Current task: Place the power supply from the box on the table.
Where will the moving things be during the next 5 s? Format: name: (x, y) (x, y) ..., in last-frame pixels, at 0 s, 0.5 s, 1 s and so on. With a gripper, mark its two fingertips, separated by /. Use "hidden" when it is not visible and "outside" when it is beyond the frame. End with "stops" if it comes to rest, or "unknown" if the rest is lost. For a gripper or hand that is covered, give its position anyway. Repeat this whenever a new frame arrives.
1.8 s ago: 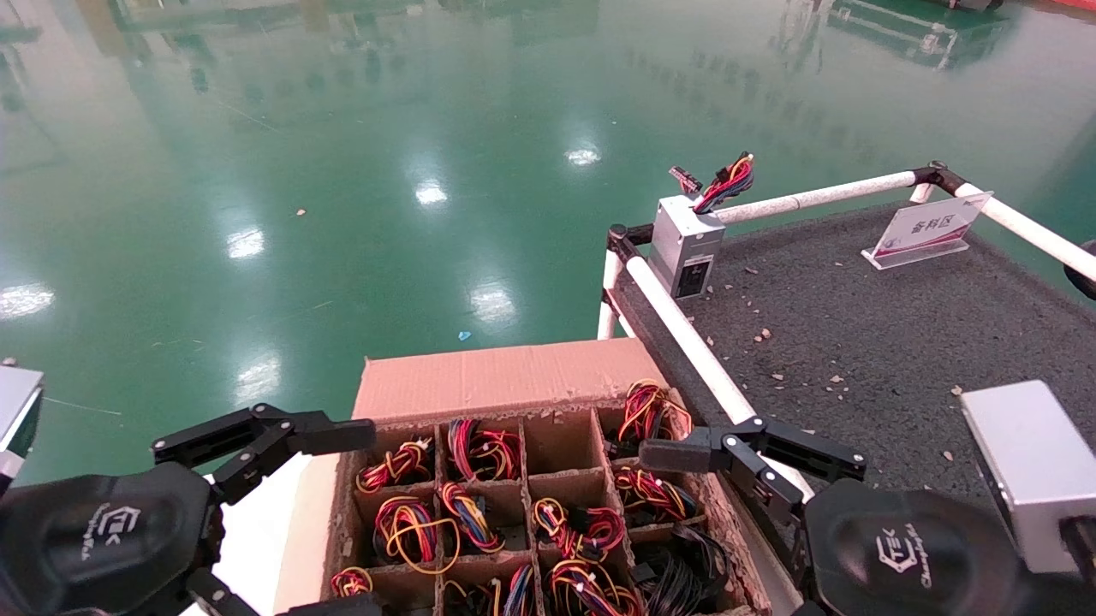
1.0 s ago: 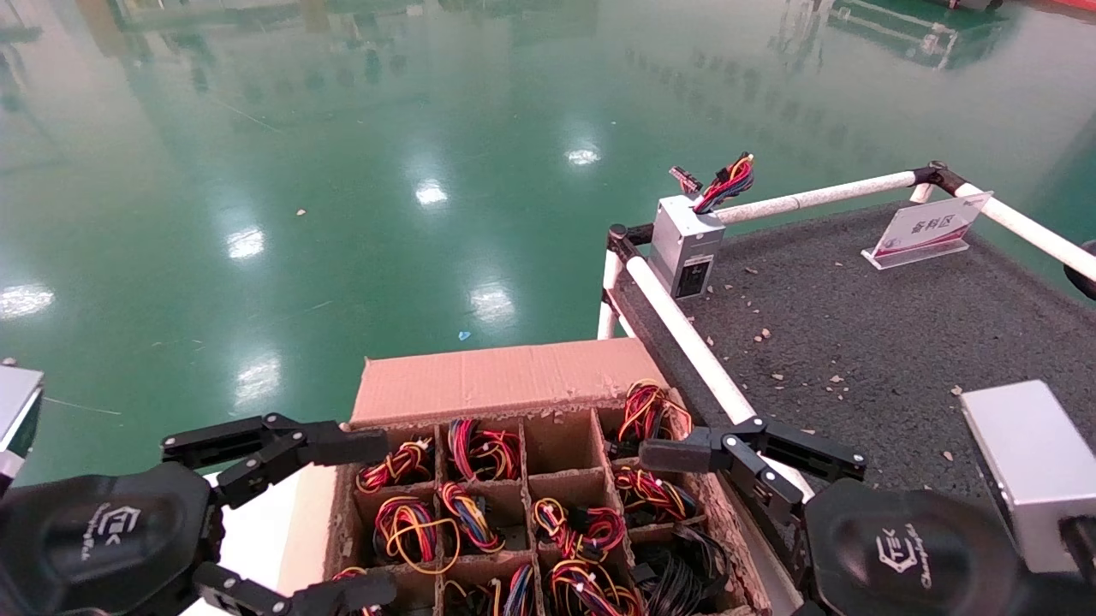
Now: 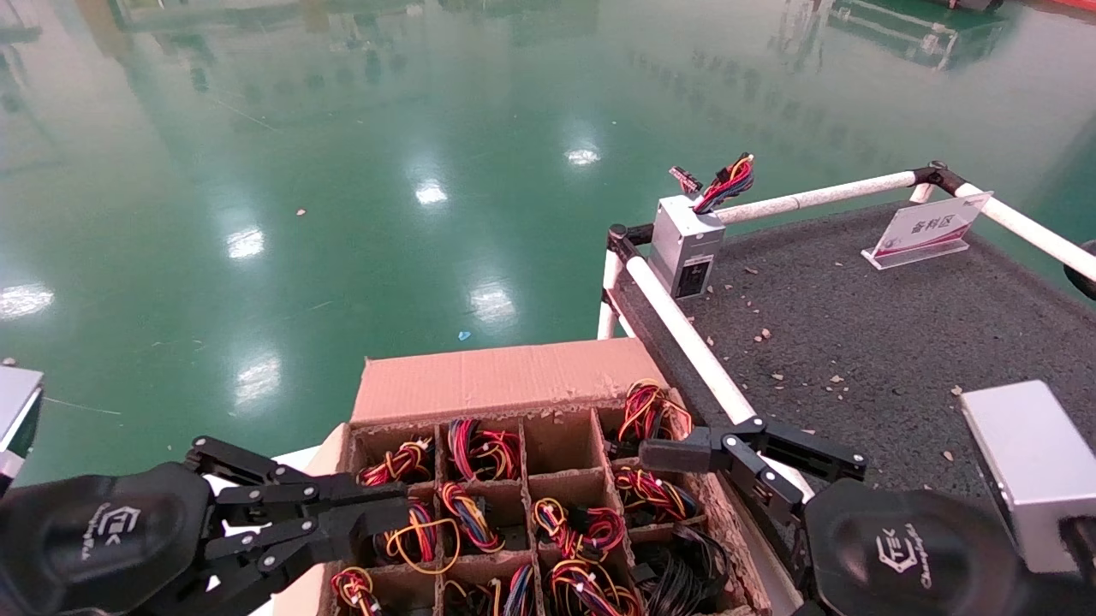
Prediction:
grey power supply with coloured cables: (486, 537) (486, 537) (486, 537) (486, 537) (486, 537) (486, 537) (489, 526) (525, 387) (618, 256) (715, 203) (738, 234)
robot's left gripper: (319, 520)/(320, 500) (320, 514)/(320, 505) (318, 530)/(319, 491) (303, 567)/(308, 465) (285, 595)/(295, 450) stops
robot's right gripper: outside/(642, 500) outside/(628, 536) outside/(576, 564) (483, 609)/(517, 520) (463, 580)/(497, 510) (466, 565)/(487, 525) (485, 511)/(493, 500) (546, 266)/(551, 264) (711, 3)/(715, 4) (761, 42)/(764, 42) (778, 103)/(782, 104)

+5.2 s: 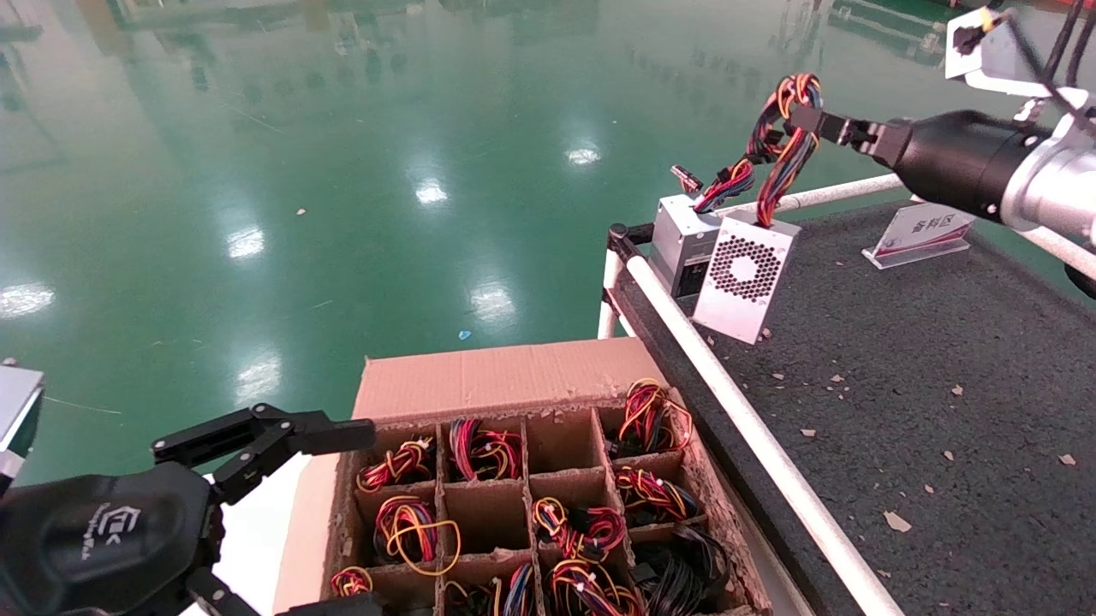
grey power supply with coloured cables: (753, 252) (736, 260) (712, 259) (707, 268) stops
robot's right gripper: (789, 118)/(793, 118) (767, 138)/(771, 138) (721, 153)/(725, 153) (704, 185)/(708, 185) (701, 187)/(713, 186) (696, 187)/(727, 185) (708, 192)/(754, 188) (710, 197)/(760, 187) (699, 234)/(743, 208) (670, 332)/(706, 275) (640, 560)/(655, 431)

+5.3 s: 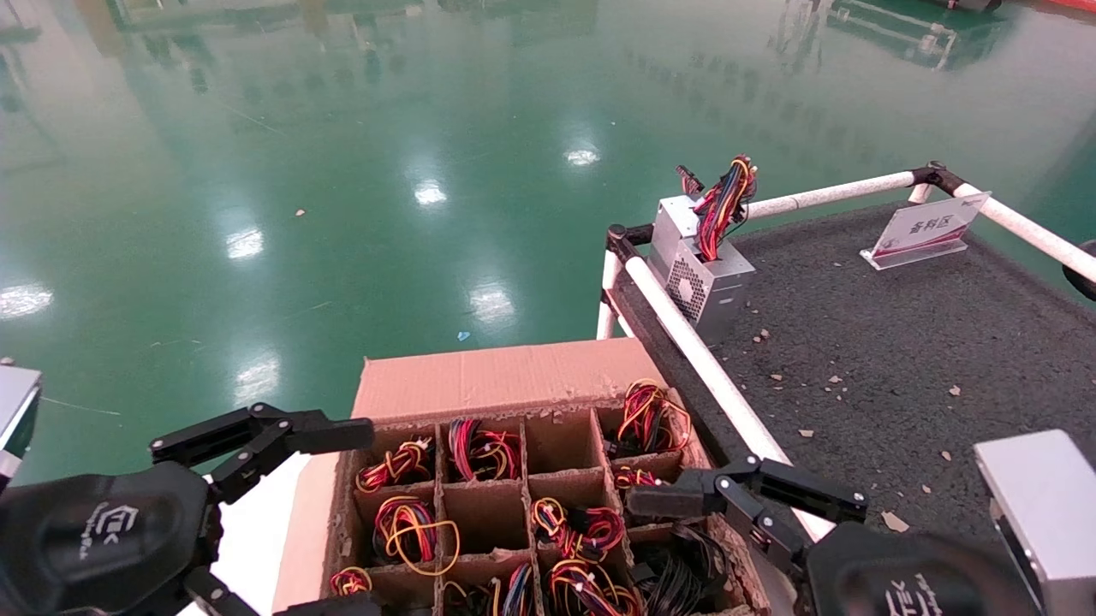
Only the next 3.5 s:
robot's right gripper: outside/(638, 524) outside/(640, 516) outside/(641, 505) stops

